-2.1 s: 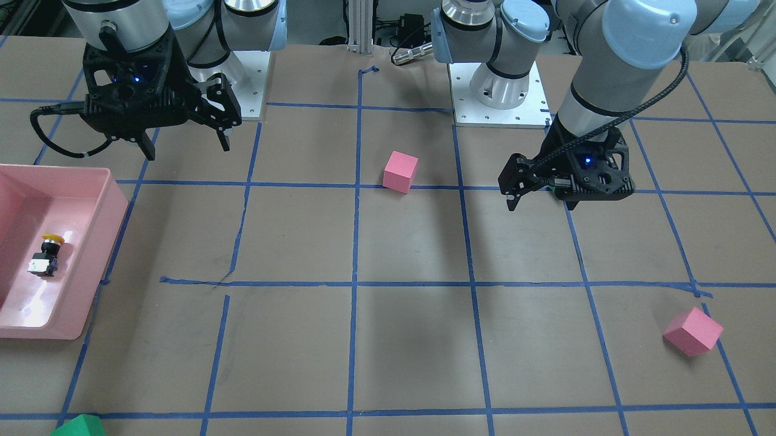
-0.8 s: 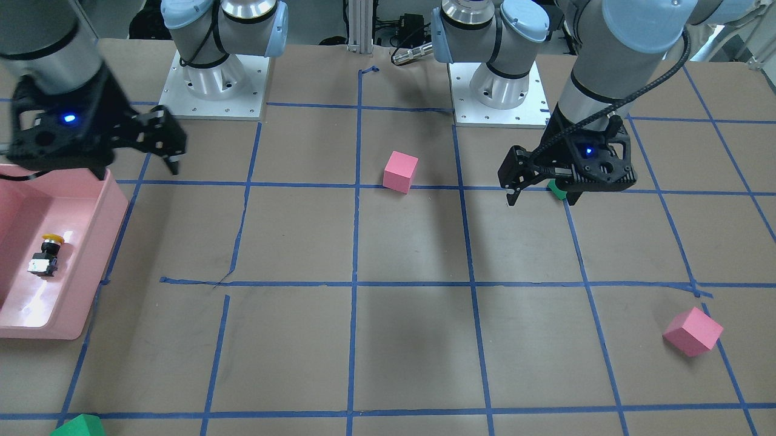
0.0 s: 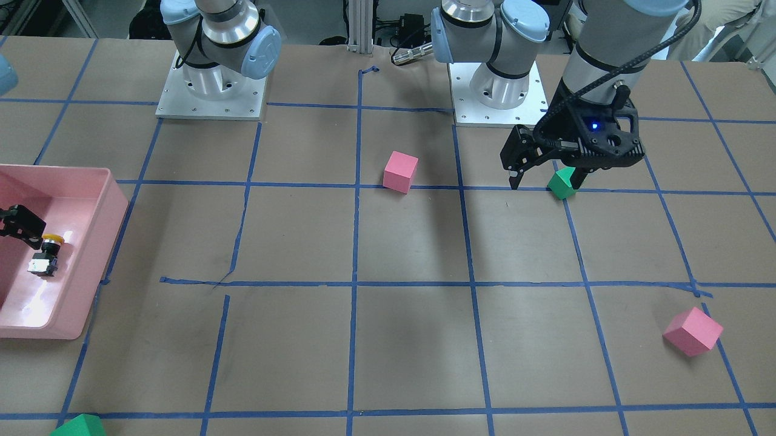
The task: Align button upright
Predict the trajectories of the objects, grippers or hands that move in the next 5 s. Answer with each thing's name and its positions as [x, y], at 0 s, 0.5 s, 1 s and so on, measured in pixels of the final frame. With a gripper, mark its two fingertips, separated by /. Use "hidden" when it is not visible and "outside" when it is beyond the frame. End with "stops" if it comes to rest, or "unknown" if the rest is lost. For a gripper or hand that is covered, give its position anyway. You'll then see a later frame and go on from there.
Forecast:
yellow-capped push button: [46, 256] [46, 256] [46, 256] [46, 256] [45, 255] [44, 254] [85, 253] [142, 251] [211, 251] hidden hidden
robot's right gripper: [39, 250]/outside [49, 255]/outside [52, 261]/[2, 262] [64, 267]/[17, 268] [75, 267]/[31, 268] [66, 267]/[45, 268] [37, 265]/[15, 265] [81, 271]/[55, 272] [245, 264]/[221, 264] [357, 274]/[336, 274] [381, 278]/[362, 280]

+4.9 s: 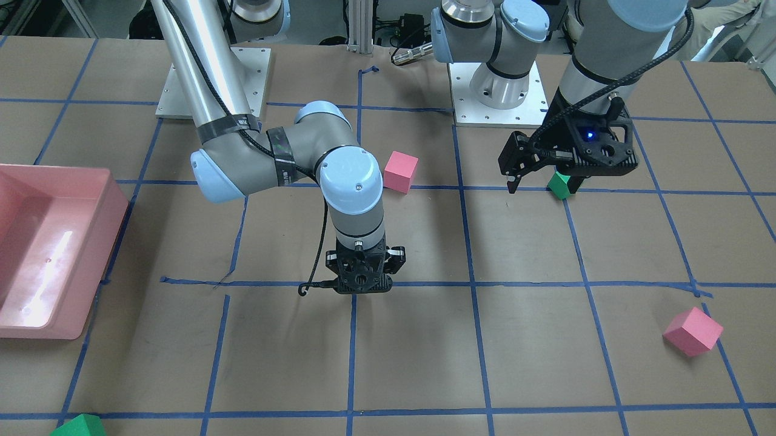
robot's left gripper: [566, 191]/[512, 192] [566, 191]/[512, 192] [566, 192]/[512, 192] [566, 193]/[512, 194] [567, 193]/[513, 193] [566, 194]/[512, 195] [555, 204]/[504, 205] [505, 224]/[455, 224] [454, 239]/[409, 240] [417, 244]/[373, 246] [396, 256]/[353, 257]
robot's right gripper: [379, 276]/[360, 277] [381, 279]/[362, 281] [377, 274]/[358, 276] [385, 264]/[348, 271] [303, 214]/[249, 222] [236, 132]/[167, 141] [234, 121]/[164, 131] [239, 135]/[174, 143] [235, 138]/[169, 146] [235, 138]/[169, 146] [233, 133]/[166, 140]

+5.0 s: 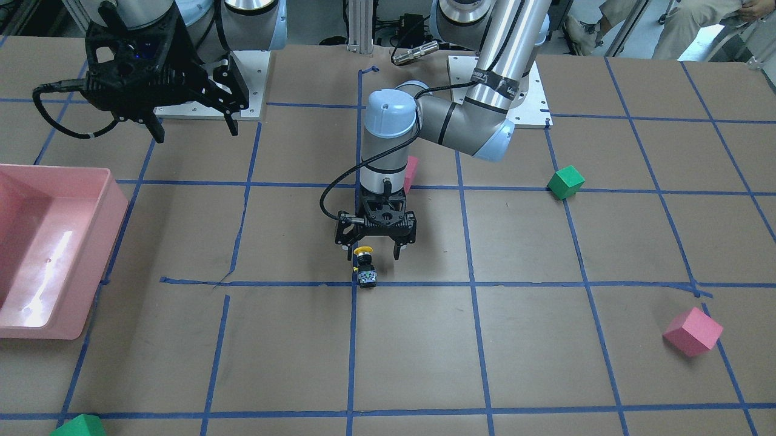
yellow-capped push button: [365, 268] [366, 268] [366, 268] [361, 270] [357, 267] [354, 263] [350, 259] stops
robot's left gripper: [396, 256]/[354, 257] [388, 262]/[347, 263] [381, 265]/[351, 265] [365, 265]/[348, 266] [373, 272]/[360, 279] [366, 272]/[361, 284] [353, 256]/[351, 271] [344, 251]/[342, 265] [341, 252]/[339, 266] [353, 245]/[348, 282] [398, 270]/[397, 312]

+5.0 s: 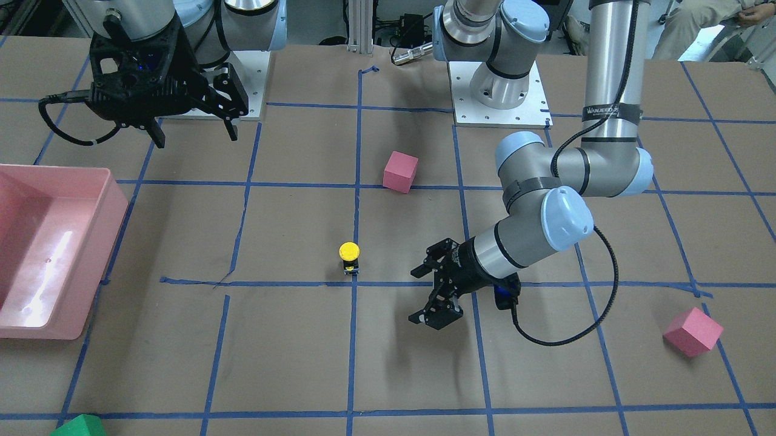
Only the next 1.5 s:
robot's left gripper: [397, 270]/[396, 311] [497, 280]/[485, 319] [569, 260]/[531, 282] [594, 227]/[542, 235]

